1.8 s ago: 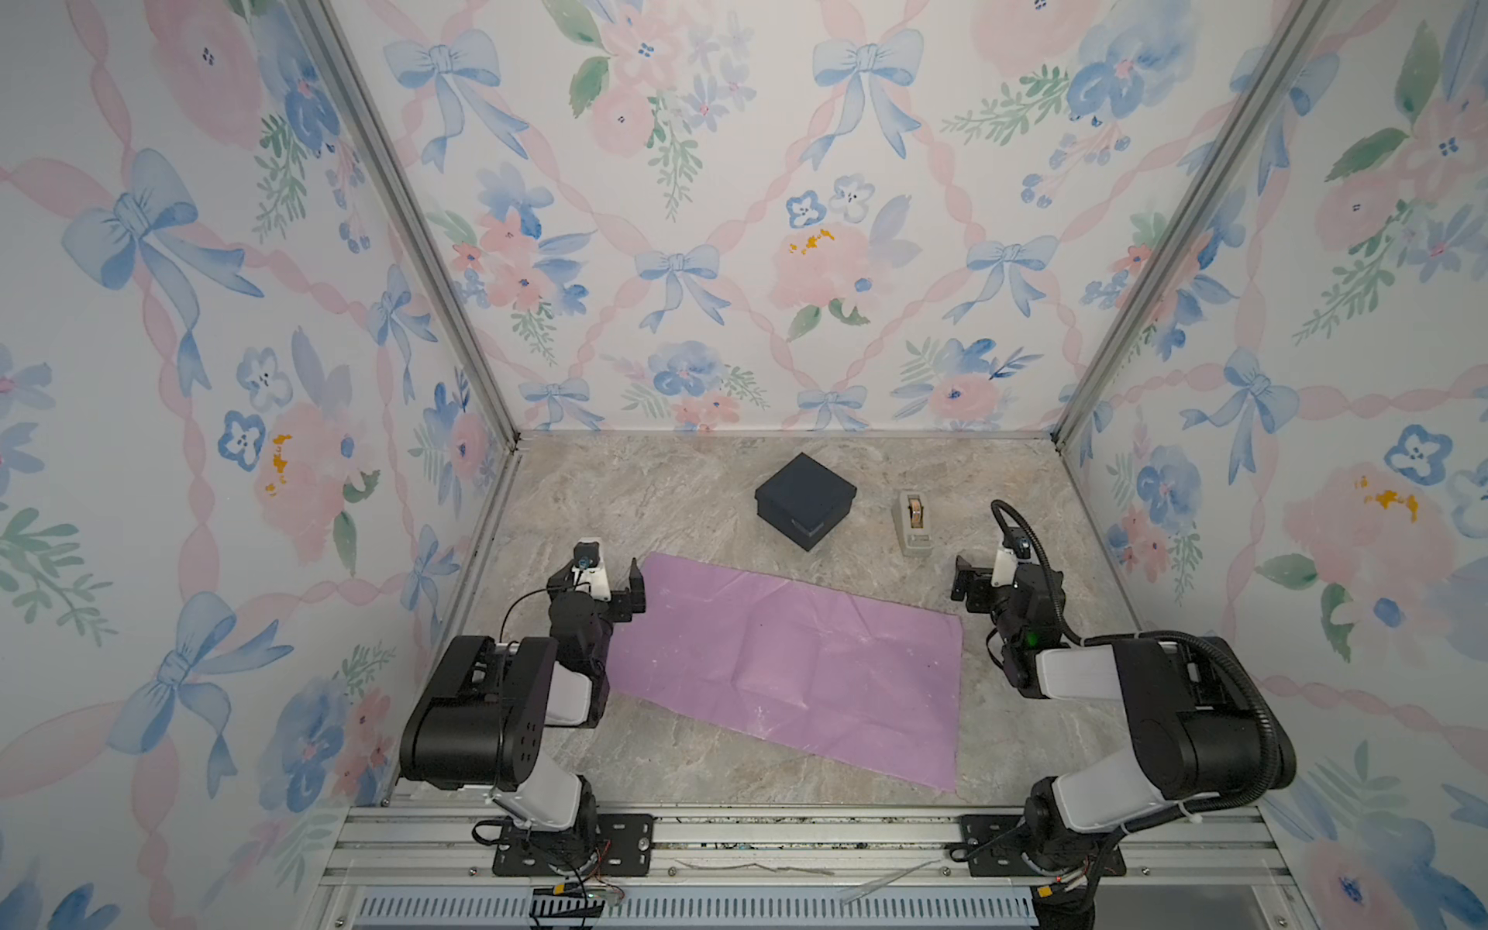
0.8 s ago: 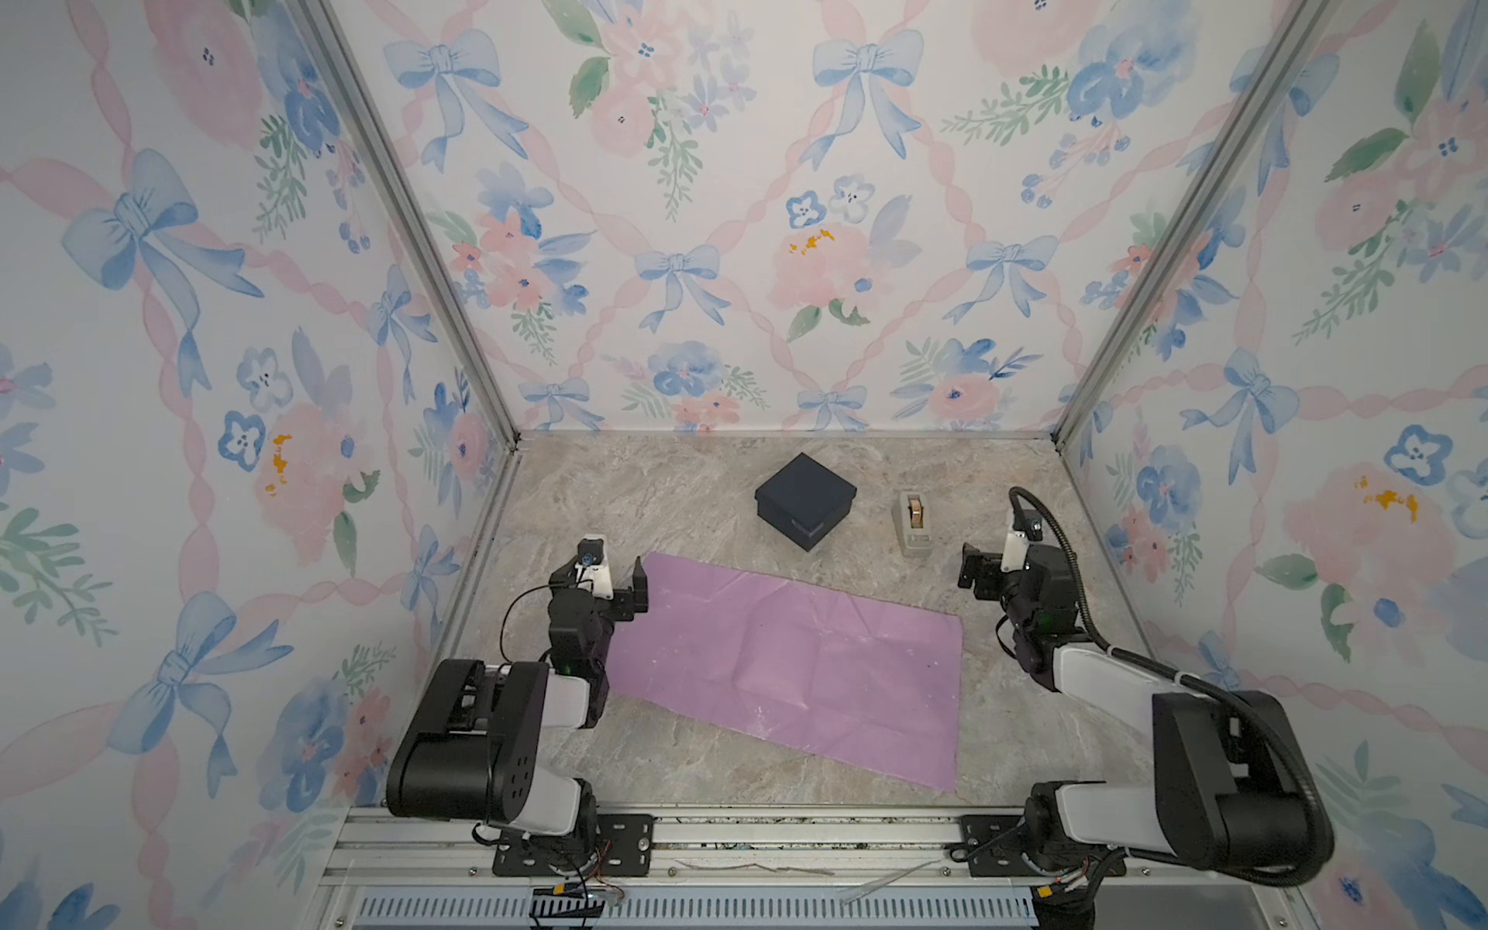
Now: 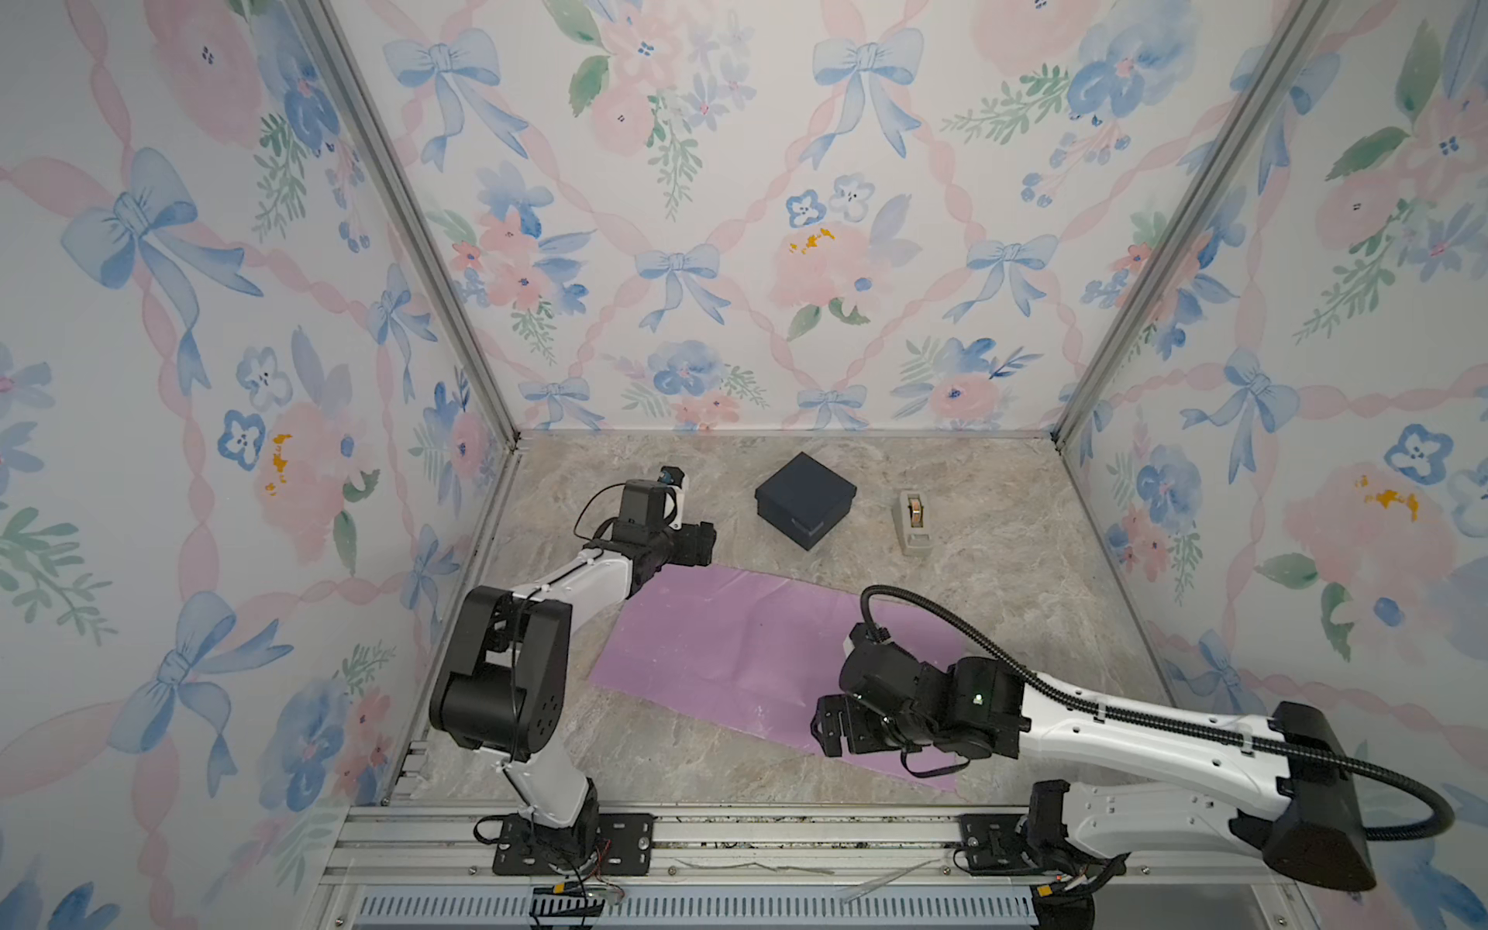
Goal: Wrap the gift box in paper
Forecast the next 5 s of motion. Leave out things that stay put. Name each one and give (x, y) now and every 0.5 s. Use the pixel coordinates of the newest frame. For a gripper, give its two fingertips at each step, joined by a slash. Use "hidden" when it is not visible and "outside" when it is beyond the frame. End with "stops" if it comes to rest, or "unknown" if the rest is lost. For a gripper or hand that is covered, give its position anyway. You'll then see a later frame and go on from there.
dark blue gift box: (804, 500) (804, 500) (804, 500) (804, 500) (804, 500) (804, 500) (820, 510) stops
robot's left gripper: (670, 531)/(714, 536) (696, 523)/(739, 527) (697, 529)/(740, 531) (699, 524)/(741, 527) (727, 476)/(766, 475) (755, 470)/(787, 464) (776, 505)/(807, 500) (782, 504)/(816, 500) (795, 508)/(818, 503) stops
robot's right gripper: (814, 728)/(874, 722) (797, 800)/(857, 798) (802, 766)/(859, 780) (829, 712)/(882, 731) (855, 591)/(900, 619) (832, 500)/(864, 532) (833, 497)/(863, 527) (839, 497)/(872, 523) (841, 502)/(866, 519) (846, 498)/(862, 510) (850, 496)/(864, 507)

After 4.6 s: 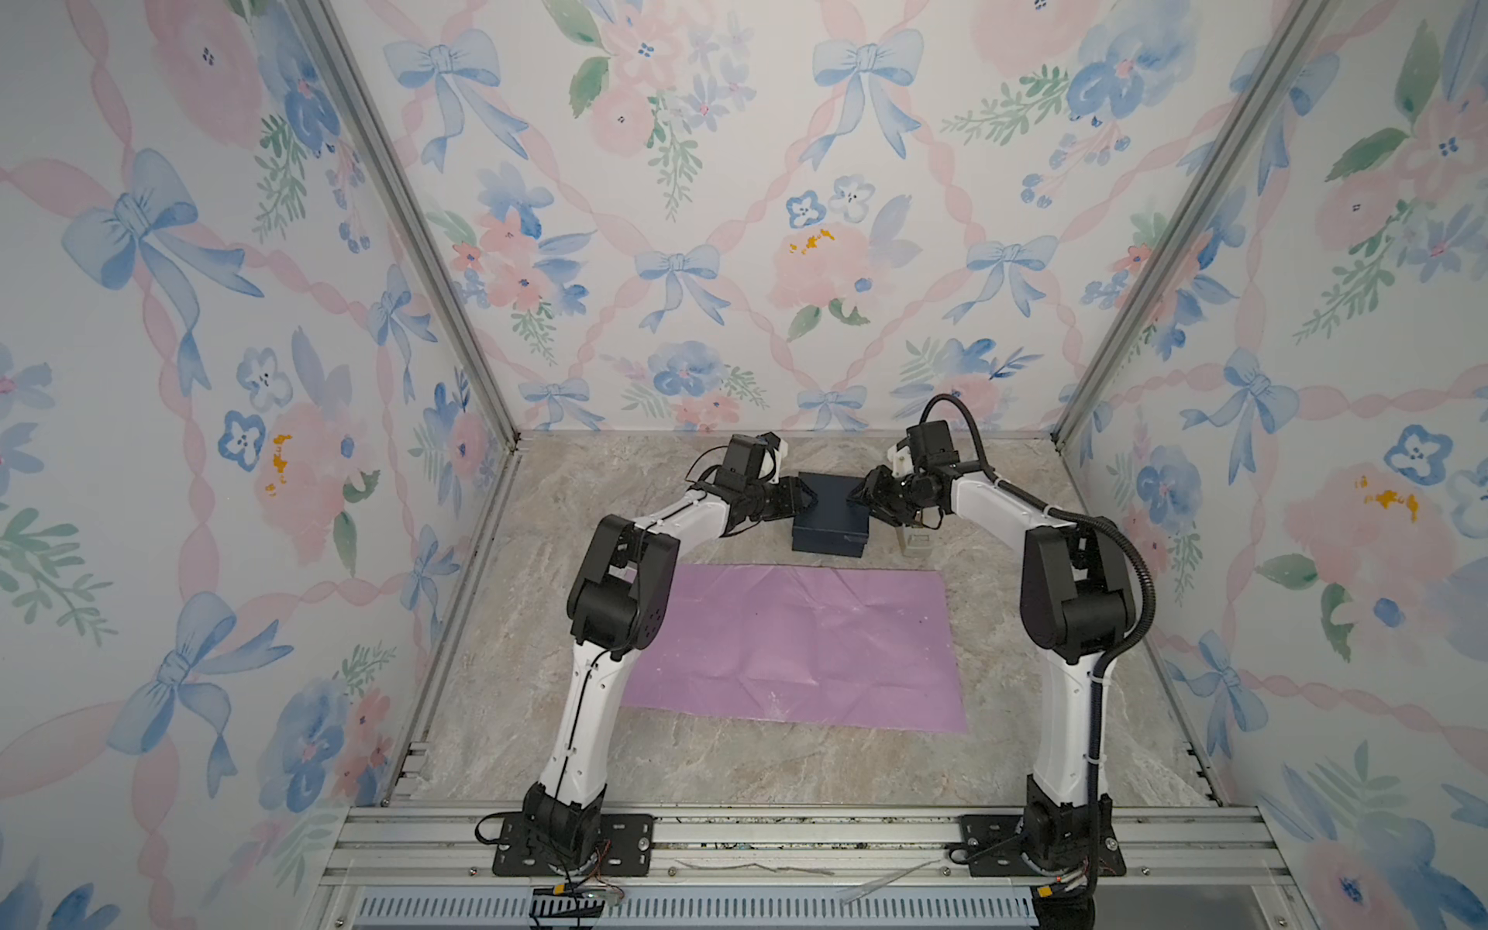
dark blue gift box: (830, 514) (830, 509) (824, 519) (813, 549) (797, 597) (787, 620) stops
robot's left gripper: (800, 503)/(819, 499) (799, 496)/(817, 492) (794, 489)/(813, 485) (778, 538)/(799, 535) (758, 591)/(779, 587) (750, 606)/(772, 602) (746, 618)/(767, 614) (744, 623)/(765, 619) (745, 622)/(764, 618) (742, 616)/(765, 610) (747, 583)/(775, 580)
robot's right gripper: (847, 497)/(863, 509) (850, 492)/(864, 503) (851, 480)/(865, 491) (837, 532)/(853, 541) (817, 589)/(836, 596) (810, 608)/(829, 615) (806, 617)/(825, 624) (805, 621)/(824, 629) (805, 620)/(824, 627) (805, 610)/(831, 620) (873, 576)/(905, 594)

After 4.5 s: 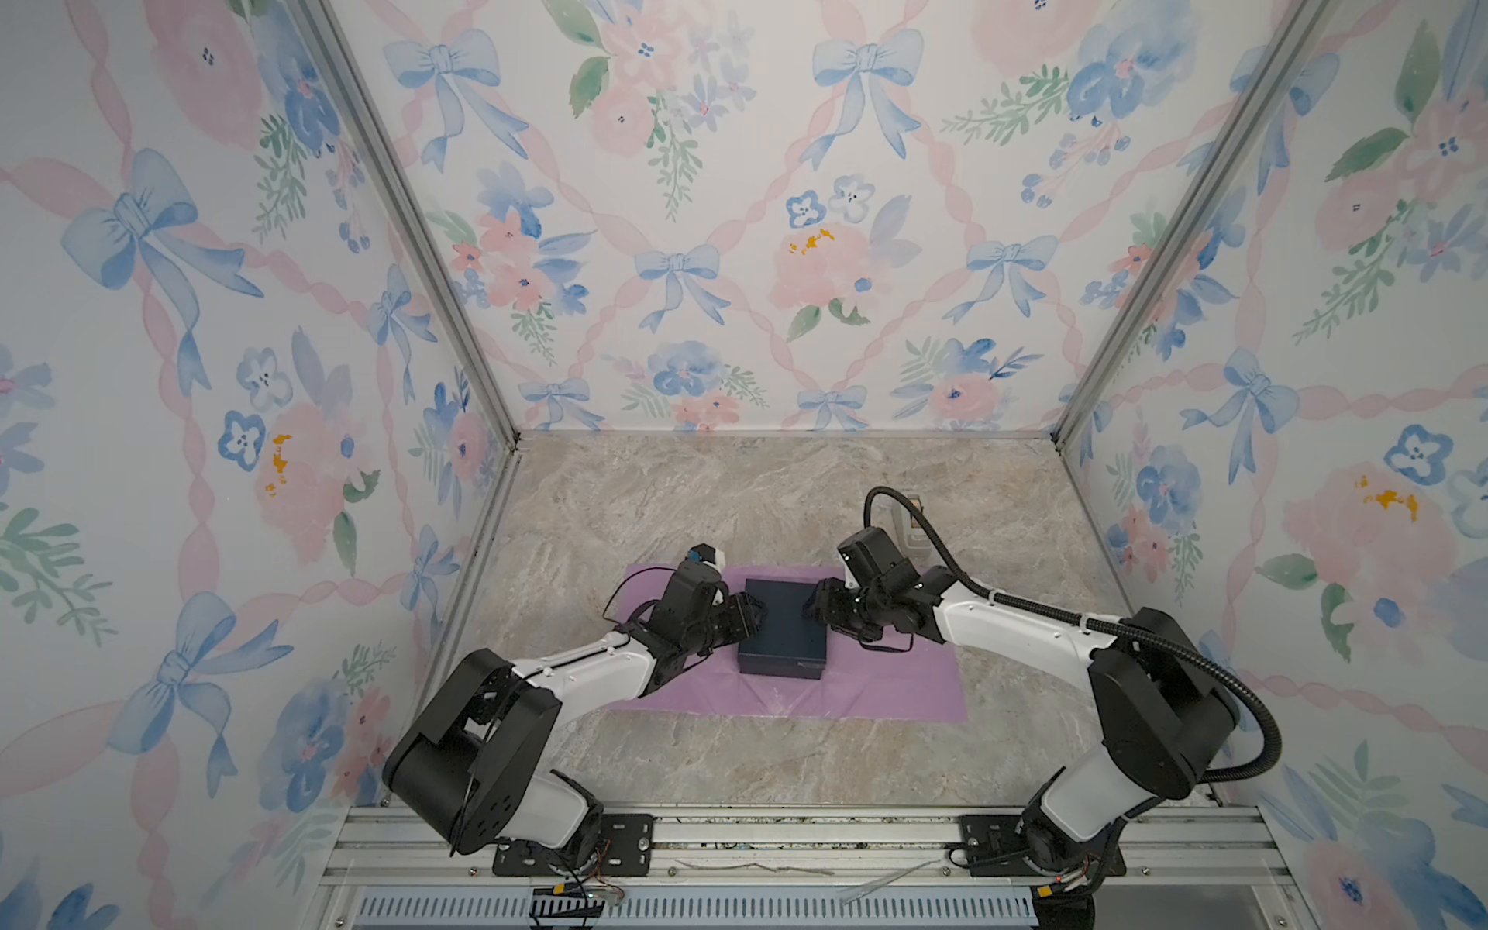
purple and pink wrapping paper: (784, 642) (784, 642) (784, 642) (784, 642) (782, 640) (785, 638) (786, 637) (785, 637) (772, 635) (751, 633) (730, 635)
robot's left gripper: (742, 616)/(765, 610) (747, 583)/(775, 580) (788, 626)/(812, 629) (790, 625)/(813, 628) (791, 624)/(814, 627) (790, 624)/(812, 627) (789, 623)/(811, 626) (788, 623)/(810, 626) (787, 623)/(809, 626) (773, 613)/(800, 615) (726, 579)/(753, 576)
robot's right gripper: (805, 610)/(831, 620) (873, 576)/(905, 594) (952, 661)/(984, 691) (937, 685)/(971, 714) (915, 646)/(939, 670) (911, 615)/(934, 635) (920, 624)/(938, 636) (932, 641)/(939, 645) (910, 624)/(910, 624) (858, 603)/(859, 603) (805, 598)/(805, 598)

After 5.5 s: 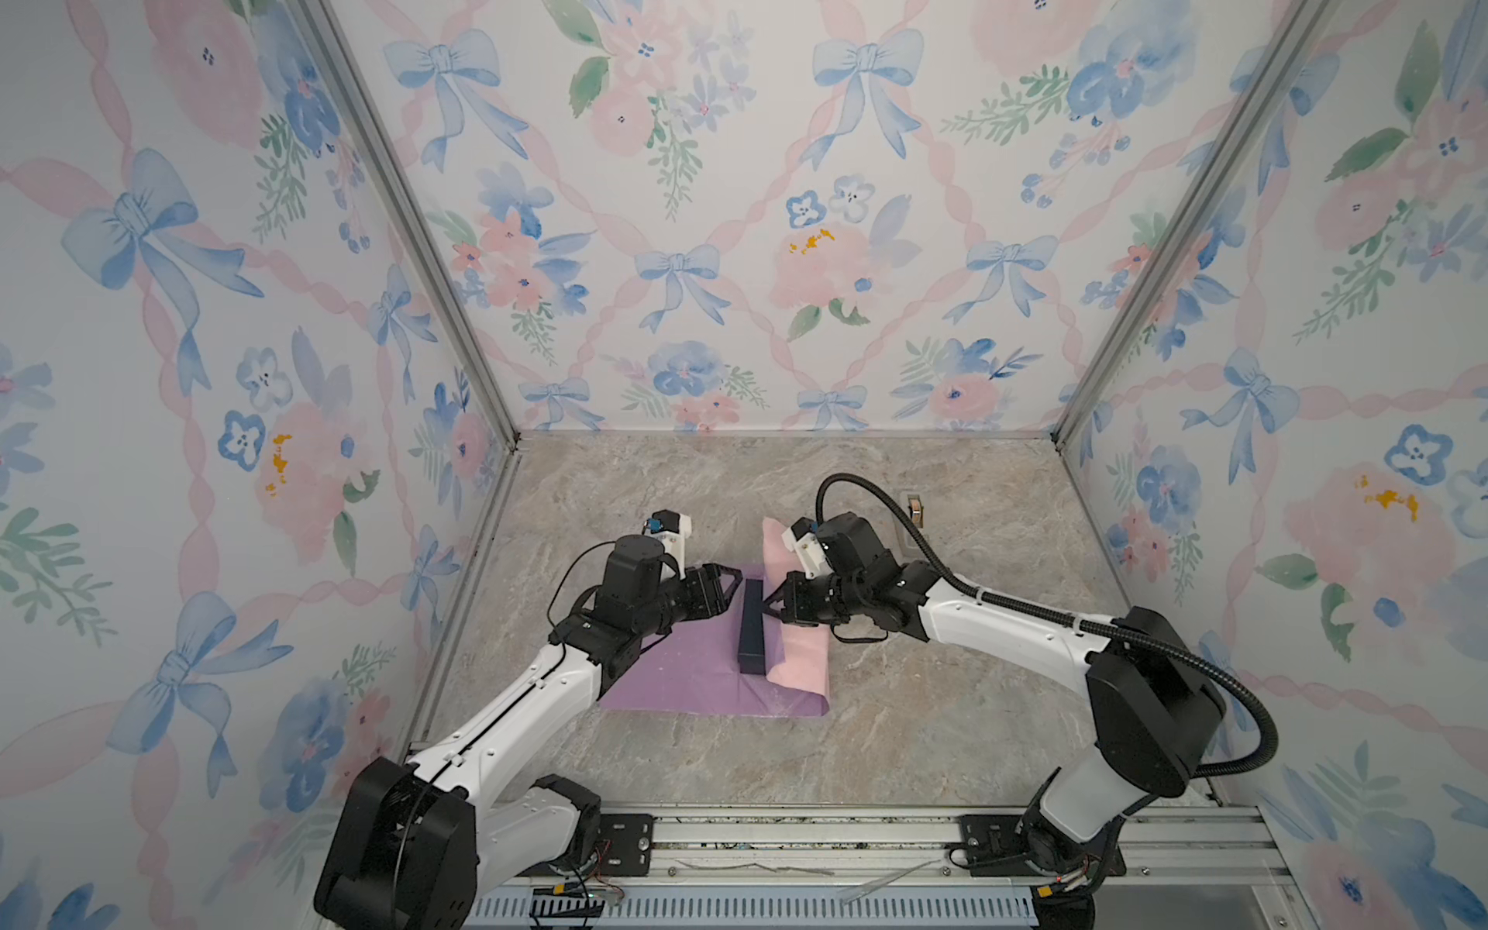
purple and pink wrapping paper: (725, 635) (725, 635) (725, 635) (725, 635) (727, 636) (728, 637) (729, 637) (733, 637) (747, 640) stops
robot's left gripper: (712, 580)/(740, 575) (716, 586)/(744, 581) (725, 598)/(749, 592) (727, 607)/(744, 603) (725, 611)/(741, 608) (721, 600)/(744, 594) (744, 625)/(763, 622) (750, 628)/(766, 625) (763, 632)/(778, 629) (775, 633)/(790, 630) (715, 633)/(747, 619)
robot's right gripper: (762, 608)/(762, 608) (745, 623)/(755, 624) (735, 619)/(750, 623) (741, 616)/(769, 620) (804, 619)/(841, 623) (799, 627)/(836, 626) (795, 628)/(832, 627) (816, 622)/(854, 627) (831, 618)/(866, 628) (833, 627)/(869, 634) (833, 632)/(868, 638)

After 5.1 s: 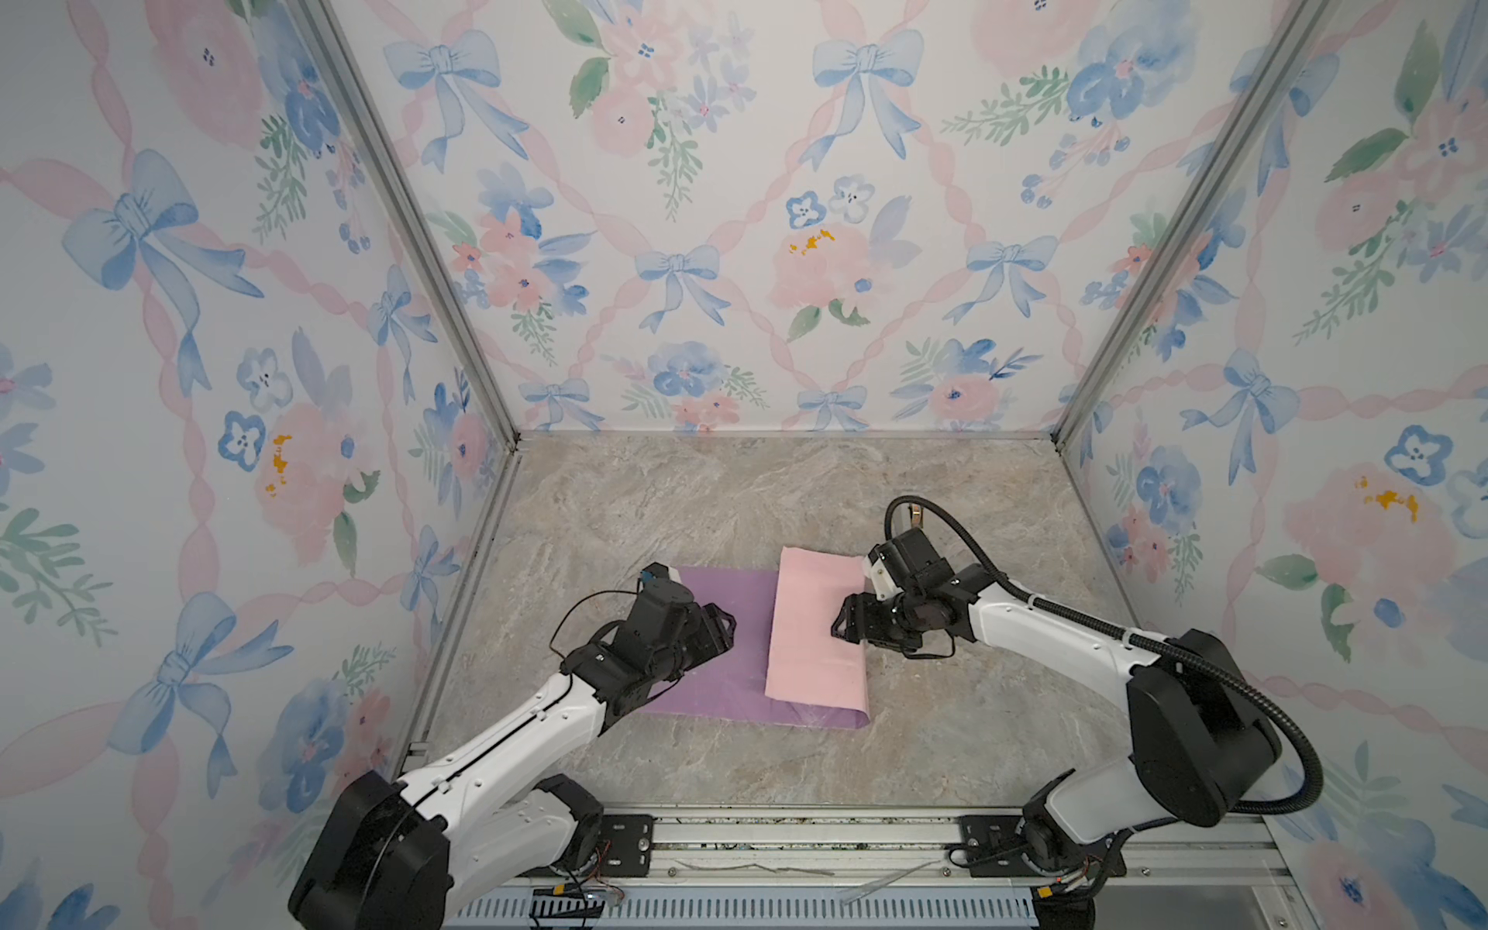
purple and pink wrapping paper: (758, 642) (758, 642) (758, 642) (758, 641) (760, 639) (772, 638) (788, 635) (804, 633) stops
robot's left gripper: (702, 637)/(733, 620) (623, 714)/(651, 680) (636, 719)/(656, 689) (645, 701)/(655, 684) (649, 690)/(654, 682) (662, 647)/(663, 646) (735, 637)/(736, 637) (804, 677)/(804, 678) (812, 682)/(813, 682) (815, 686)/(816, 687) (807, 669)/(825, 680)

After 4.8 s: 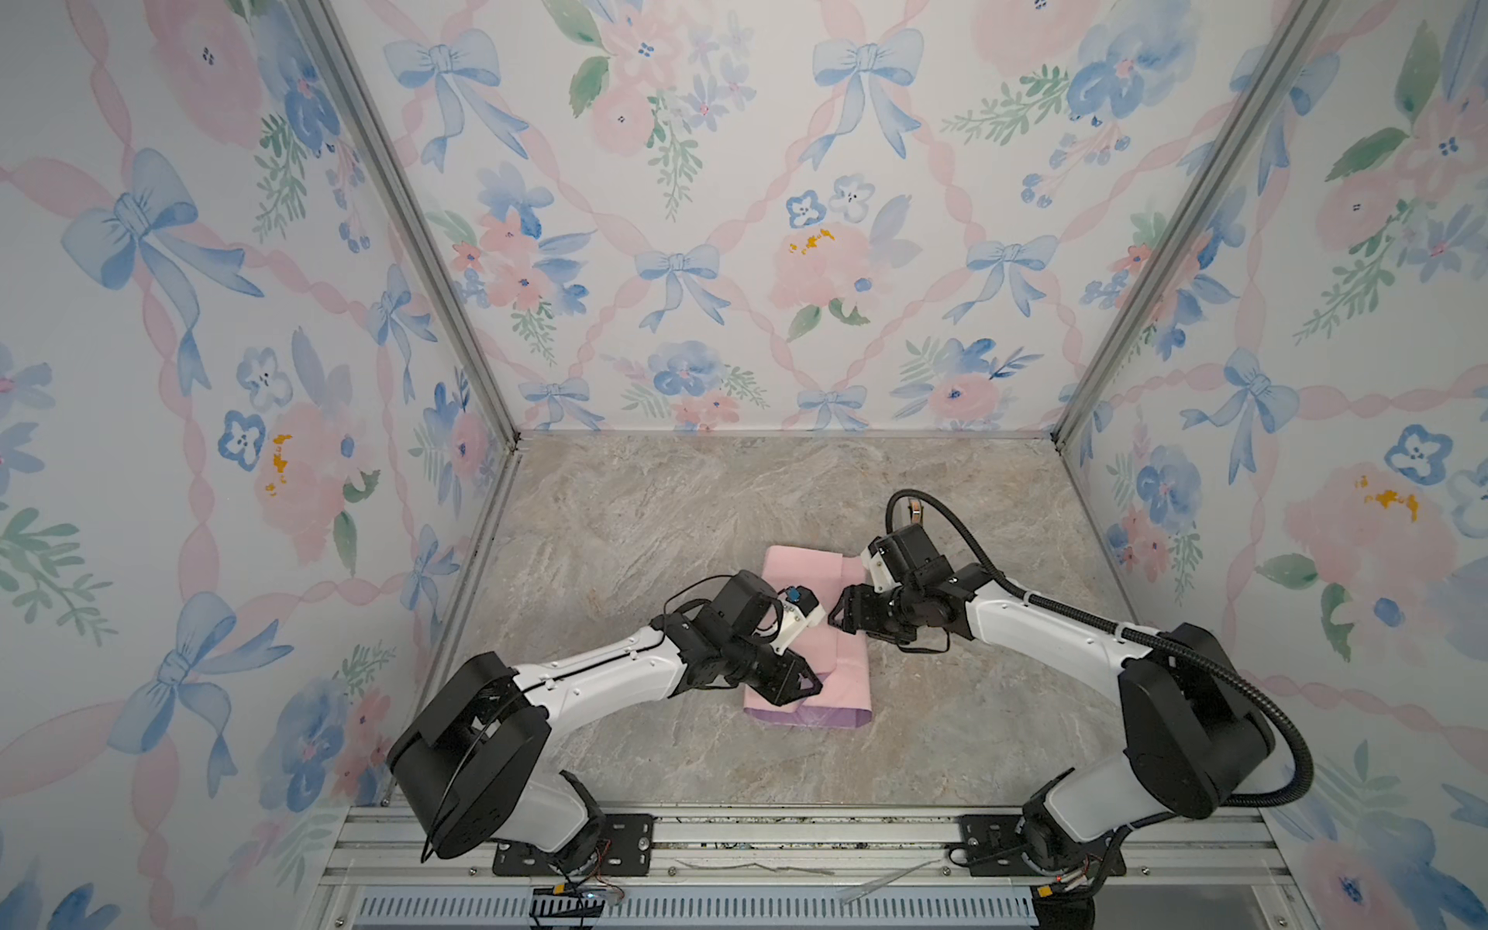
robot's left gripper: (813, 685)/(820, 689) (753, 611)/(783, 613) (742, 627)/(774, 621) (761, 625)/(791, 621) (770, 628)/(800, 625) (760, 625)/(791, 621) (762, 625)/(790, 622) (769, 629)/(797, 624) (767, 628)/(795, 622) (765, 627)/(792, 622) (745, 620)/(772, 613)

